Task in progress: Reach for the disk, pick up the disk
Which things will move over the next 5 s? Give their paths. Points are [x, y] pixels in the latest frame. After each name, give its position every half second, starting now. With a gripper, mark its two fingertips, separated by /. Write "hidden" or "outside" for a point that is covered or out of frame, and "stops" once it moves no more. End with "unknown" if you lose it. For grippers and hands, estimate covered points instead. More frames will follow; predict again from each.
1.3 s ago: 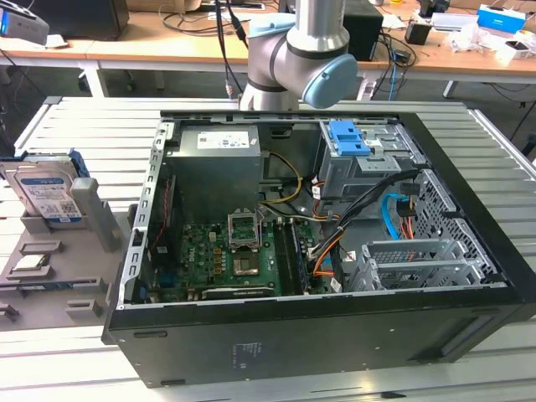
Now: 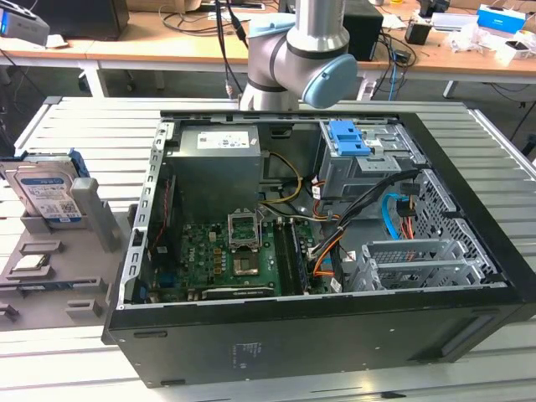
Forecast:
black two-finger gripper: [12, 154]/[1, 161] [12, 154]/[1, 161] [12, 154]/[1, 161] [12, 154]/[1, 161] [12, 153]/[1, 161] [14, 150]/[1, 160] [18, 146]/[2, 160] [19, 144]/[3, 160] [21, 142]/[4, 160] stops

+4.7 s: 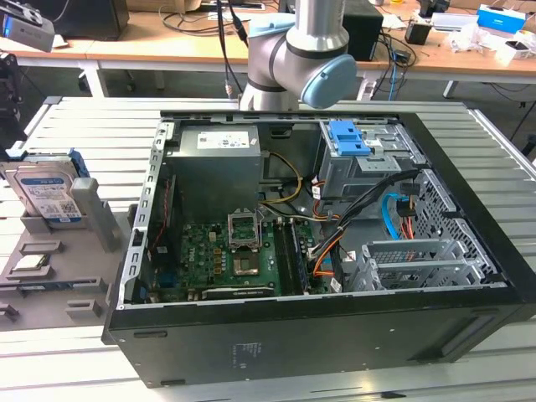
black two-finger gripper: [23, 140]/[5, 160] [25, 142]/[7, 163] [26, 144]/[8, 165] [27, 146]/[10, 166] [28, 148]/[11, 168] [29, 150]/[13, 171] [29, 150]/[13, 171] [29, 151]/[13, 171] [31, 148]/[16, 169] [32, 148]/[19, 169] [34, 151]/[21, 171]

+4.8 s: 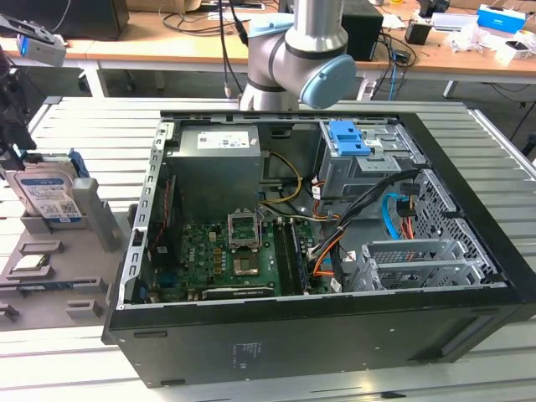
black two-finger gripper: [33, 149]/[20, 170] [36, 153]/[23, 174] [37, 156]/[25, 176] [38, 157]/[25, 178] [38, 159]/[26, 179] [39, 160]/[27, 180] [39, 161]/[28, 181] [40, 163]/[29, 183] [42, 167]/[31, 187] stops

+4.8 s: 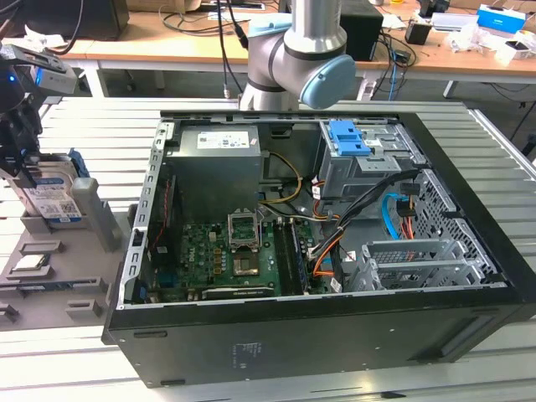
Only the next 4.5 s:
hard disk in blue caddy: [50, 191] [50, 191] [50, 191] [50, 191] [50, 191] [49, 188] [47, 185] [45, 181] [43, 177] [41, 173]
black two-finger gripper: [42, 168]/[33, 188] [40, 173]/[35, 185] [40, 173]/[35, 185] [40, 173]/[35, 185] [40, 173]/[35, 185] [39, 170]/[33, 181] [37, 166]/[32, 178] [35, 162]/[30, 174] [33, 158]/[28, 170] [30, 154]/[25, 166]

